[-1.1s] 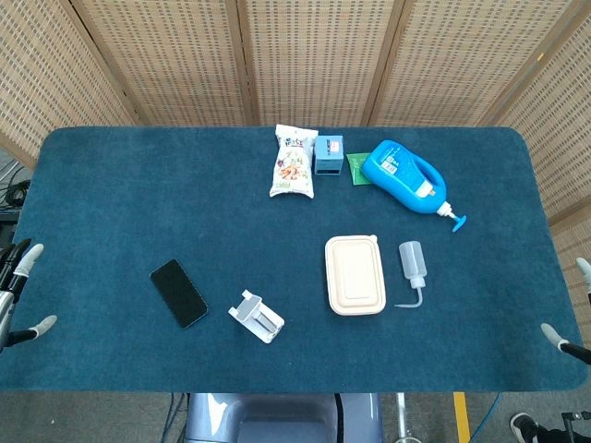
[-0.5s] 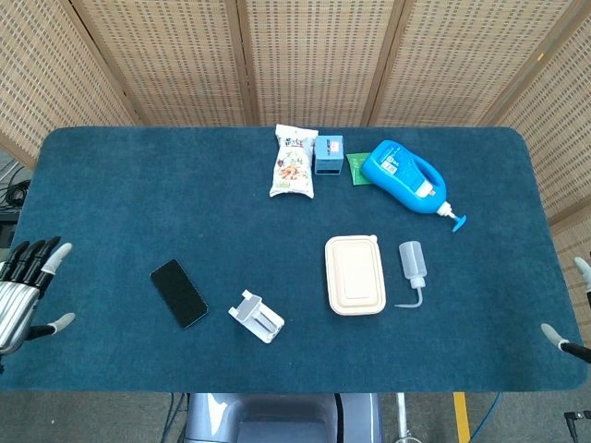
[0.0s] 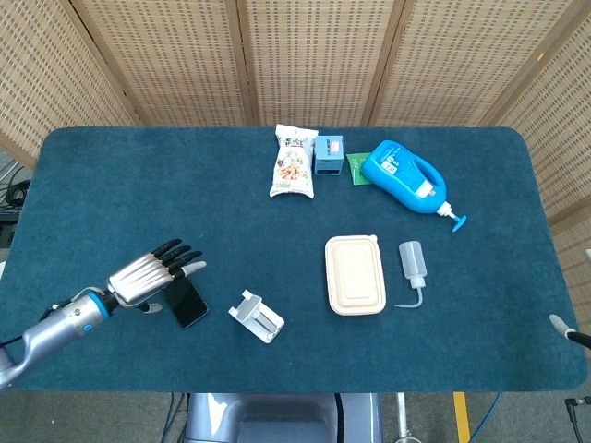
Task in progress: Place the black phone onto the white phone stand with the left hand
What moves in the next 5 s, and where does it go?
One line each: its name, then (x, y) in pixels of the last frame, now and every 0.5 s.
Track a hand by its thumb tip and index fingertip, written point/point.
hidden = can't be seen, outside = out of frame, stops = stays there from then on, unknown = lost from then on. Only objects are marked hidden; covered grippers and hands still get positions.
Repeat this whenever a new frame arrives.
black phone: (179, 293) (179, 293) (179, 293) (179, 293) (179, 294) (178, 294) (183, 293) (191, 284) (207, 278) (229, 293) (230, 302)
left hand: (161, 307)/(205, 264) (175, 318)/(220, 283) (176, 324)/(220, 292) (174, 324)/(216, 296) (176, 325)/(214, 298) (177, 324)/(208, 299) (180, 322)/(211, 297) (185, 314)/(212, 290) (202, 309)/(230, 282) (228, 322)/(254, 288) (232, 329)/(253, 292)

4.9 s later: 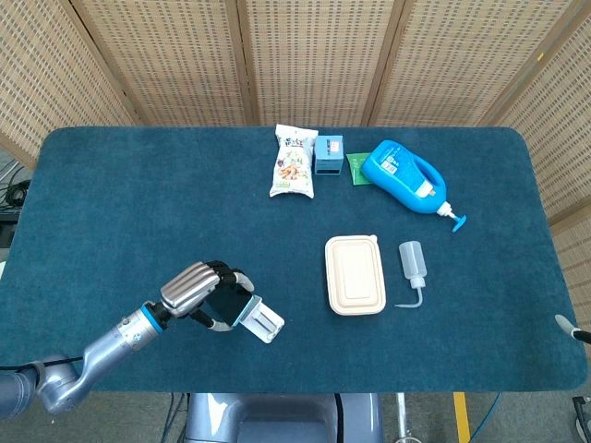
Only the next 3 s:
black phone: (228, 300) (238, 308) (245, 310) (242, 309) (244, 311) stops
left hand: (231, 328)/(252, 291) (237, 334)/(258, 296) (244, 335)/(263, 296) (240, 333)/(260, 295) (240, 334)/(260, 296) (241, 334)/(261, 297) (239, 333)/(261, 277)

